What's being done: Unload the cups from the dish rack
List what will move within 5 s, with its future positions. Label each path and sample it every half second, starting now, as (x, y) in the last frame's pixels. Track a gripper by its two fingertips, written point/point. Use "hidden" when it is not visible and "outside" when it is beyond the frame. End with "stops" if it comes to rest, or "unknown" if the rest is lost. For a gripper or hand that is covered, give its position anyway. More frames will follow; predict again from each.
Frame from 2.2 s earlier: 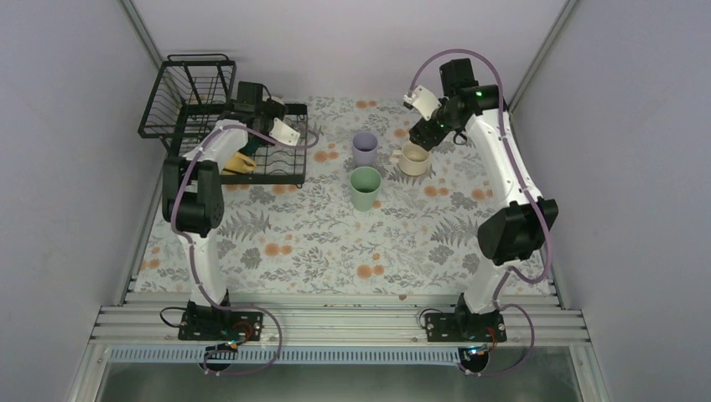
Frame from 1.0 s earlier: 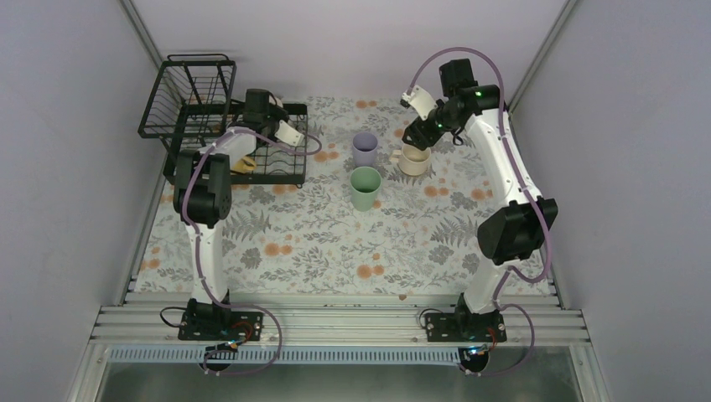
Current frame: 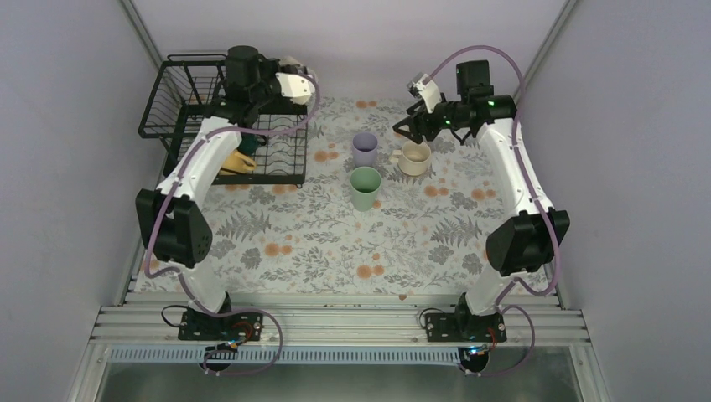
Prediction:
cream mug: (293, 80) (323, 84) (339, 91) (349, 95) (349, 96) (349, 97) (362, 109) (436, 118) (453, 147) (463, 164) (468, 165)
robot's left gripper: (298, 67)/(300, 73) (317, 64)/(320, 69) (331, 68)/(334, 73) (342, 74)/(344, 79) (343, 74)/(345, 79) (342, 76)/(345, 81) (329, 55)/(346, 91) (296, 53)/(312, 91) (276, 85)/(281, 119) (272, 93)/(275, 126) (271, 93)/(274, 127)
robot's right gripper: (394, 128)/(408, 112) (380, 121)/(388, 103) (356, 128)/(362, 108) (352, 124)/(360, 104) (352, 116)/(355, 108) (353, 114)/(354, 113) (365, 124)/(365, 123) (437, 133)/(438, 132) (454, 164)/(455, 163) (460, 173)/(461, 172) (465, 171)/(467, 169)

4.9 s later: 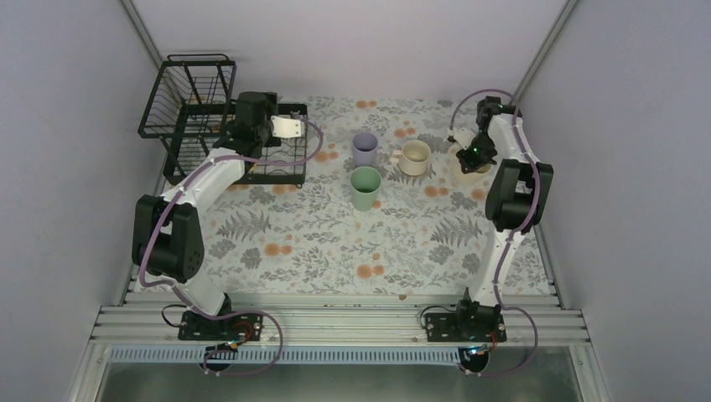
dark green mug: hidden hidden (249, 142) (249, 142) (249, 142) (249, 142) (249, 142) (263, 136) (277, 97) (315, 83) (335, 89)
robot's left gripper: (271, 93)/(274, 127) (269, 94)/(272, 128) (258, 90)/(256, 123) (271, 106)/(263, 130) (269, 131)/(259, 150) (264, 144)/(260, 154) (260, 148)/(258, 151) (284, 141)/(282, 144) (300, 84)/(300, 88) (319, 65)/(321, 69) (331, 59)/(333, 62)
robot's right gripper: (465, 172)/(467, 170) (461, 168)/(473, 160) (452, 137)/(468, 124) (430, 151)/(442, 137) (425, 157)/(436, 145) (422, 160)/(431, 149) (420, 163)/(428, 153) (420, 161)/(428, 152) (417, 157)/(427, 146) (398, 126)/(409, 110) (379, 114)/(388, 94)

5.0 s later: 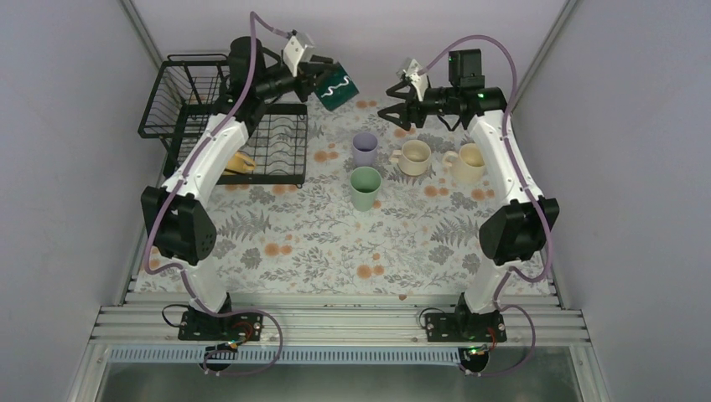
dark green mug: (337, 90) (352, 110) (354, 113) (360, 117) (371, 125) (402, 164) (418, 190) stops
robot's left gripper: (333, 63)/(335, 66) (353, 84)/(354, 88) (355, 88)/(355, 92) (358, 90)/(359, 94) (348, 70)/(355, 104) (294, 61)/(306, 97) (277, 105)/(280, 137) (272, 124)/(269, 153) (259, 150)/(253, 174) (254, 159)/(247, 180) (255, 157)/(249, 177)
robot's right gripper: (378, 114)/(387, 93) (373, 115)/(379, 91) (366, 136)/(368, 118) (361, 132)/(361, 127) (374, 140)/(374, 138) (414, 186)/(415, 184) (418, 198)/(419, 197) (416, 204)/(416, 203) (415, 205)/(416, 203) (412, 202)/(419, 191) (417, 190)/(425, 178)

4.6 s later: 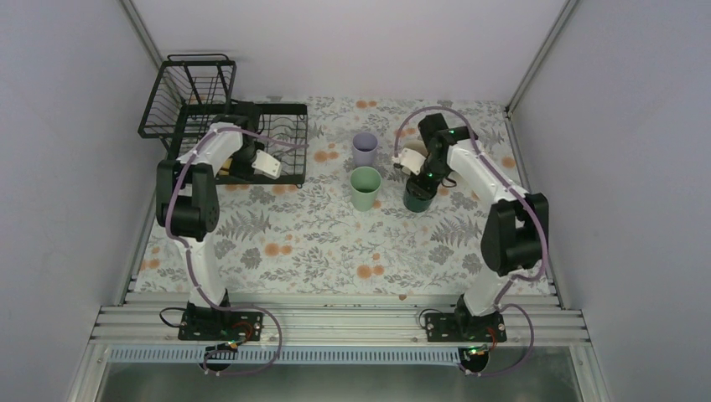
yellow mug: (234, 160) (234, 160) (234, 160) (234, 160) (237, 160) (262, 153) (288, 117) (330, 104) (349, 114) (358, 119) (359, 120)
robot's left gripper: (254, 161)/(247, 180) (255, 153)/(248, 173) (257, 143)/(251, 162) (252, 152)/(249, 164) (250, 159)/(249, 162) (281, 150)/(280, 153) (303, 105)/(302, 109) (336, 86)/(336, 91) (355, 94)/(355, 98) (363, 102)/(363, 106) (363, 104)/(363, 108)
robot's right gripper: (414, 195)/(421, 184) (417, 190)/(425, 178) (417, 190)/(425, 178) (418, 184)/(428, 170) (412, 177)/(429, 154) (407, 171)/(428, 143) (394, 165)/(412, 135) (378, 159)/(388, 124) (371, 151)/(377, 115) (368, 140)/(373, 104) (374, 147)/(382, 109)

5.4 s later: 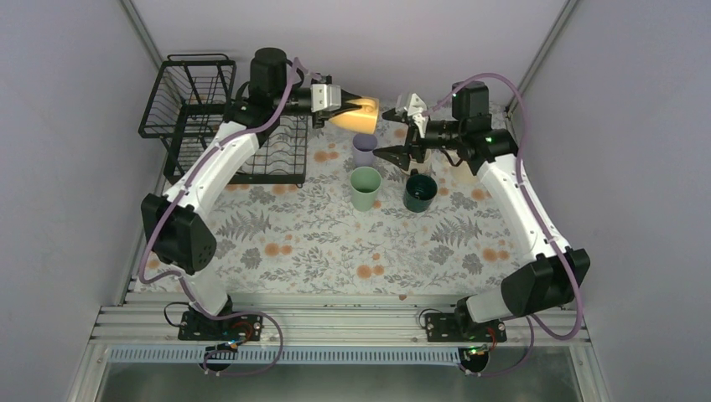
yellow mug: (357, 115) (358, 115) (360, 111) (357, 115) (394, 122) (455, 168) (466, 192) (470, 198) stops
robot's left gripper: (361, 101)/(361, 105) (360, 100)/(360, 104) (361, 95)/(361, 100) (357, 84)/(360, 108) (339, 63)/(349, 110) (286, 84)/(295, 121) (260, 94)/(271, 129) (260, 97)/(272, 131) (267, 101)/(281, 135) (254, 117)/(281, 147) (218, 165)/(257, 184)
robot's right gripper: (374, 152)/(383, 116) (370, 151)/(377, 120) (367, 133)/(367, 122) (365, 132)/(366, 130) (404, 130)/(405, 129) (458, 180)/(459, 179) (465, 204)/(466, 203) (468, 208)/(469, 207) (459, 202)/(481, 184) (448, 176)/(479, 151) (427, 210)/(453, 183)

